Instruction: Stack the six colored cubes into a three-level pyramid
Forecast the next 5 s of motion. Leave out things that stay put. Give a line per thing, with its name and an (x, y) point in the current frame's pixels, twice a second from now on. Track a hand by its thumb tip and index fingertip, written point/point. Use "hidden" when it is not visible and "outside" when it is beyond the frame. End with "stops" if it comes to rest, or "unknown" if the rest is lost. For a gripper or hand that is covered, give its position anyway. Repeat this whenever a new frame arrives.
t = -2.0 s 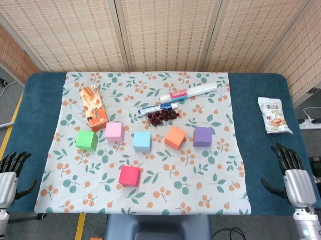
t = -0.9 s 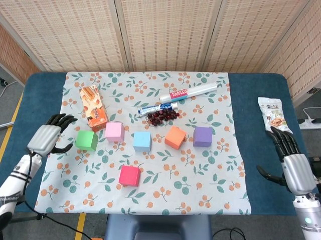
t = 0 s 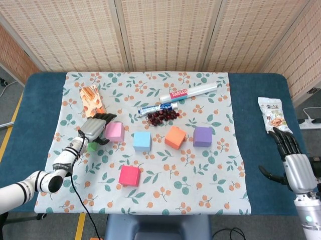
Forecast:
light pink cube: (115, 132) (115, 132) (116, 134) (122, 140) (126, 140) (127, 141) (129, 142) stops
left robot hand: (109, 140)/(116, 116) (111, 140)/(117, 118) (113, 141)/(119, 124) (118, 146)/(125, 129) (123, 147)/(130, 130) (125, 148)/(131, 131) (127, 148)/(133, 132) (127, 149)/(134, 133) (127, 149)/(135, 133) (126, 152)/(136, 129) (119, 150)/(127, 125)
right robot hand: (259, 166)/(268, 131) (260, 166)/(270, 132) (261, 167)/(270, 132) (261, 168)/(272, 133) (262, 169)/(272, 134) (263, 169)/(273, 134) (265, 169)/(276, 134) (266, 169)/(278, 135) (266, 170)/(278, 135) (266, 170)/(278, 136) (250, 170)/(253, 134)

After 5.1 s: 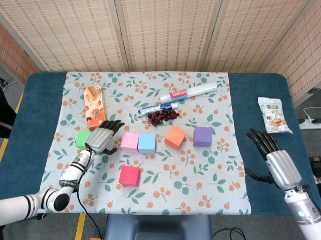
left robot hand: (117, 149)/(124, 124) (115, 145)/(123, 121) (120, 146)/(128, 122) (122, 147)/(130, 123) (114, 145)/(122, 120) (93, 152)/(101, 125) (79, 159)/(85, 131) (67, 161)/(70, 132) (55, 163)/(55, 135) (54, 165)/(55, 136) (53, 165)/(53, 137)
right robot hand: (245, 170)/(247, 134) (247, 169)/(250, 133) (249, 169)/(253, 133) (251, 169)/(256, 133) (246, 165)/(249, 129) (220, 154)/(220, 120) (194, 148)/(192, 116) (178, 148)/(177, 118) (172, 147)/(172, 118) (171, 145)/(173, 121) (172, 146)/(172, 125)

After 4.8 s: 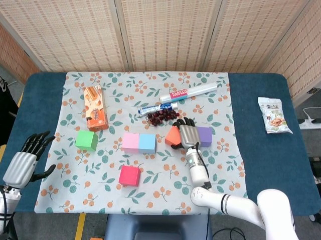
orange cube: (175, 137) (175, 138) (174, 145) (171, 143) (170, 143) (167, 142) (165, 142) (165, 141) (165, 140) (165, 140) (163, 142)
left robot hand: (54, 165)/(55, 136) (51, 165)/(50, 137) (49, 166)/(48, 137) (50, 167)/(47, 138) (49, 167)/(46, 139) (49, 168)/(46, 140) (49, 169)/(47, 140) (50, 169)/(47, 140) (48, 170)/(44, 141) stops
right robot hand: (171, 145)/(173, 125) (173, 147)/(171, 126) (174, 154)/(166, 133) (174, 150)/(164, 128) (173, 148)/(165, 130) (170, 148)/(165, 131) (167, 149)/(163, 131) (166, 149)/(162, 125) (177, 145)/(171, 119) (174, 141)/(166, 116) (171, 142)/(163, 116)

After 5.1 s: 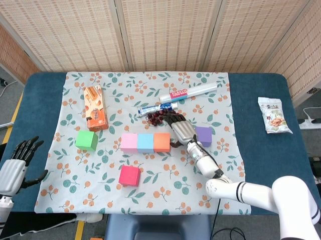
right robot hand: (170, 143)/(162, 117) (173, 151)/(164, 124) (165, 151)/(156, 125) (164, 151)/(159, 131) (166, 152)/(161, 133) (166, 152)/(162, 133) (165, 152)/(161, 133) (164, 151)/(160, 132) (165, 151)/(160, 130) (168, 150)/(162, 123) (173, 144)/(168, 115)

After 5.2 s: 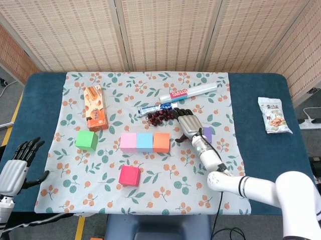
green cube: (87, 140) (87, 140) (87, 140) (87, 140) (87, 140) (87, 140) (87, 140) (87, 140) (89, 139) (104, 133) (120, 133)
left robot hand: (49, 171)/(45, 141) (47, 171)/(43, 141) (47, 170)/(43, 141) (49, 169)/(46, 140) (55, 162)/(56, 136) (68, 151)/(73, 127) (78, 149)/(84, 124) (82, 149)/(88, 128) (86, 146)/(90, 129) (101, 140)/(105, 122) (117, 141)/(121, 122)
right robot hand: (176, 140)/(171, 112) (167, 140)/(161, 112) (167, 140)/(161, 112) (167, 142)/(161, 113) (183, 141)/(178, 109) (224, 150)/(223, 113) (234, 157)/(237, 121) (236, 157)/(239, 121) (236, 157)/(240, 121) (240, 158)/(245, 121) (245, 159)/(252, 122)

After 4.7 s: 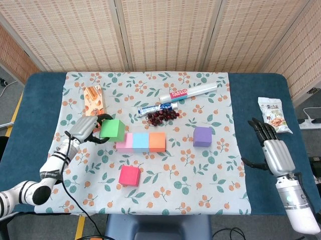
green cube: (112, 130) (125, 136) (128, 136) stops
left robot hand: (109, 138)/(113, 119) (122, 143)/(126, 124) (126, 143)/(129, 125) (128, 144)/(130, 125) (128, 144)/(131, 125) (128, 144)/(131, 125) (129, 144)/(131, 125) (129, 144)/(132, 125) (129, 145)/(132, 119) (114, 144)/(117, 116) (86, 143)/(84, 113)
right robot hand: (242, 158)/(248, 121) (247, 159)/(254, 122) (248, 159)/(256, 122) (250, 159)/(258, 122) (251, 159)/(260, 122) (253, 160)/(262, 122) (254, 160)/(264, 122) (254, 160)/(264, 122) (255, 160)/(264, 122) (244, 158)/(250, 122) (228, 153)/(229, 119)

